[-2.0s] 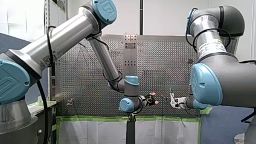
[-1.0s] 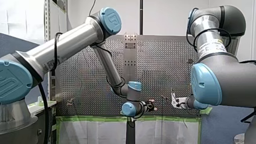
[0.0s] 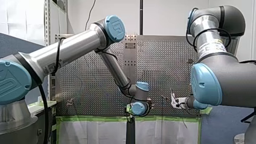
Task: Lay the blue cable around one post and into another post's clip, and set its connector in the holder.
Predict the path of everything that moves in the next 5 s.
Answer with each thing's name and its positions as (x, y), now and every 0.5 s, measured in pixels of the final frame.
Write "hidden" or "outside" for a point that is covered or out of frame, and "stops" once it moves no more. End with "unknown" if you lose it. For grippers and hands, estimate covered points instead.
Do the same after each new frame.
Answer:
robot's left gripper: (150, 105) (150, 106) (150, 101) (151, 100) (153, 100) (153, 102) (152, 101) (152, 102) (151, 101) (152, 101) (155, 104)
robot's right gripper: (177, 102) (178, 102) (179, 102) (184, 101) (188, 99) (190, 98) (192, 97) (196, 98) stops

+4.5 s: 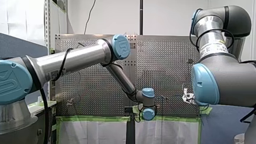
robot's left gripper: (152, 101) (155, 104) (153, 104) (151, 102) (150, 102) (149, 101) (148, 101) (153, 104) (149, 104) (145, 103) (147, 103)

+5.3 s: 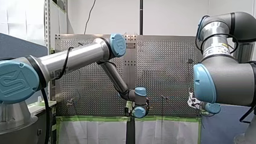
robot's left gripper: (147, 102) (145, 103) (144, 102) (144, 101) (145, 100) (146, 98) (145, 99) (150, 98) (150, 96) (141, 102) (139, 105)

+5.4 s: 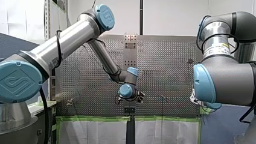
robot's left gripper: (142, 98) (151, 94) (151, 92) (151, 92) (151, 92) (151, 92) (143, 98) (133, 89) (121, 83) (110, 77) (98, 74)

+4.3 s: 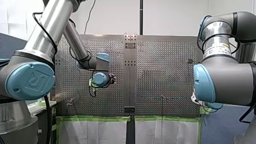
robot's left gripper: (113, 80) (103, 75) (94, 68) (83, 57) (79, 56) (80, 57) (76, 55) (76, 54) (76, 57) stops

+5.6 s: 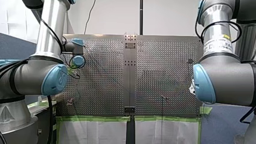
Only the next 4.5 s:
blue cable with connector: (113, 78) (114, 78) (114, 76) (115, 74) (116, 73) (118, 72) stops
robot's right gripper: (202, 91) (199, 78) (194, 63) (193, 69) (193, 66) (193, 63) (194, 59) (196, 59) (194, 60) (192, 59)

